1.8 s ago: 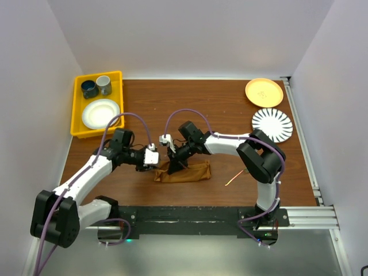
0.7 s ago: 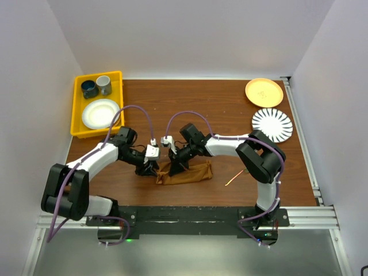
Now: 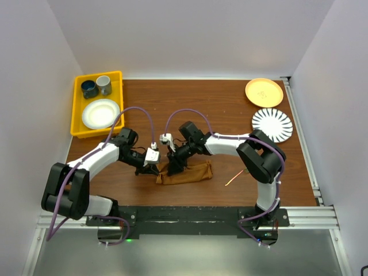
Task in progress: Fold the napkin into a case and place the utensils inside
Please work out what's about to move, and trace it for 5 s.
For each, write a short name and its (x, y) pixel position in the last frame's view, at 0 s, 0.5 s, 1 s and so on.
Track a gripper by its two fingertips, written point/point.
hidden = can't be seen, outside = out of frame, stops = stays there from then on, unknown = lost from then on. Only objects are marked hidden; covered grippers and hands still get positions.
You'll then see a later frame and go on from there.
brown cloth napkin: (185, 173) (185, 173) (186, 173) (187, 173) (187, 174) (187, 174) (188, 173) (191, 172) stops
robot's left gripper: (159, 173)/(159, 173) (159, 173)/(159, 173) (159, 168)/(158, 173) (161, 154)/(162, 159) (162, 162)/(163, 170) (165, 166)/(164, 173) (165, 169)/(165, 169) (163, 169)/(163, 169) (164, 153)/(165, 156) (167, 162)/(169, 163) (172, 167)/(174, 167)
robot's right gripper: (168, 175)/(168, 171) (165, 176)/(165, 170) (166, 175)/(166, 175) (168, 176)/(168, 176) (168, 176)/(168, 176) (168, 176)/(168, 176) (169, 175)/(169, 175) (172, 172)/(172, 172) stops

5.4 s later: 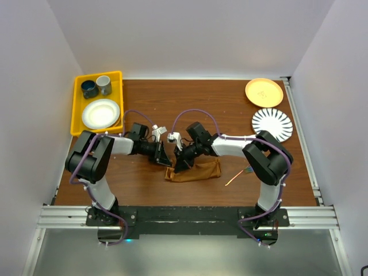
brown cloth napkin: (193, 171) (193, 164) (193, 164) (191, 163) stops
robot's left gripper: (171, 164)/(171, 164) (170, 163)/(170, 163) (169, 163)/(169, 163) (164, 149)/(166, 150) (167, 153)/(171, 156) (168, 157)/(171, 160) (169, 160)/(169, 160) stops
robot's right gripper: (175, 172)/(175, 172) (179, 166)/(180, 166) (181, 168)/(182, 168) (180, 168)/(180, 168) (179, 167)/(179, 167) (179, 167)/(179, 167) (177, 165)/(177, 165) (178, 165)/(178, 165) (176, 164)/(176, 164) (175, 164)/(175, 164) (174, 159)/(174, 159)

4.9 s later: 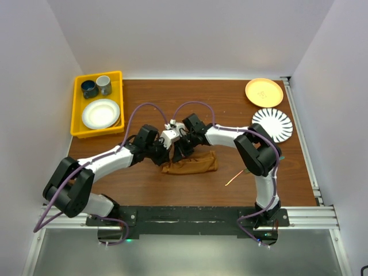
robot's right gripper: (174, 161)/(174, 161) (172, 158)/(176, 156) (177, 157)/(180, 156) (173, 162)/(173, 162) (167, 164)/(167, 165) (165, 163)/(167, 164) (164, 163)/(167, 164) (166, 162)/(167, 163) (172, 151)/(175, 152) (187, 154)/(191, 150) (190, 158)/(193, 153)

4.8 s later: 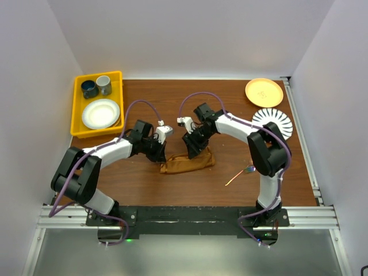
robot's left gripper: (166, 160)/(166, 160) (166, 160)/(166, 160) (166, 159)/(168, 161) (168, 150)/(171, 156) (183, 155)/(182, 163) (186, 155)/(185, 163) (185, 160)/(185, 162) (185, 161)/(185, 161) (183, 157)/(183, 157) (183, 152)/(183, 152) (181, 157)/(181, 157)
robot's right gripper: (189, 158)/(194, 153) (189, 158)/(192, 154) (189, 158)/(191, 156) (187, 157)/(189, 155) (184, 146)/(186, 144) (184, 150)/(186, 149) (183, 153)/(185, 152) (183, 154)/(184, 154) stops

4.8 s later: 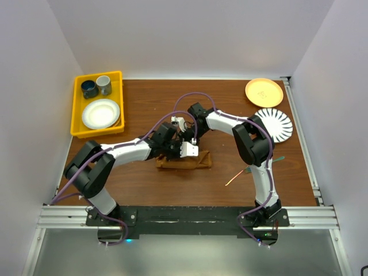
brown cloth napkin: (184, 160) (183, 162) (182, 163) (180, 165) (179, 166) (179, 166) (179, 166) (178, 167) stops
robot's left gripper: (182, 154)/(182, 154) (181, 157)/(181, 157) (181, 154)/(181, 156) (178, 150)/(179, 157) (160, 144)/(161, 148) (167, 156)/(167, 157) (166, 166)/(166, 166) (161, 150)/(161, 151) (156, 167)/(156, 167) (162, 160)/(162, 162) (170, 175)/(170, 175)
robot's right gripper: (183, 156)/(183, 156) (188, 149)/(190, 147) (191, 159)/(193, 158) (190, 164)/(191, 164) (188, 165)/(190, 165) (188, 166)/(190, 165) (188, 166)/(190, 166) (187, 167)/(189, 166) stops

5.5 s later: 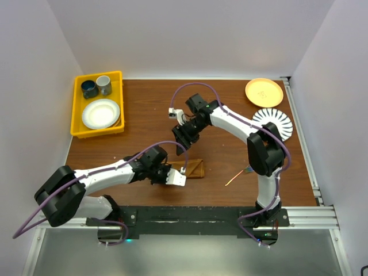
brown cloth napkin: (177, 169) (177, 169) (177, 170) (178, 167) (180, 152) (181, 147) (180, 153) (178, 162) (179, 164) stops
robot's left gripper: (167, 179)/(167, 179) (167, 179)/(167, 179) (168, 179)/(168, 179) (162, 152)/(163, 160) (145, 134)/(149, 140) (142, 134)/(146, 139) (139, 133)/(144, 138) (141, 135)/(144, 142) (154, 146)/(154, 161) (161, 157)/(161, 168) (164, 167)/(164, 167)
robot's right gripper: (177, 155)/(183, 150) (176, 165)/(180, 159) (179, 166)/(179, 166) (180, 164)/(180, 164) (182, 148)/(182, 148) (186, 135)/(186, 135) (183, 152)/(183, 151) (181, 160)/(181, 160) stops

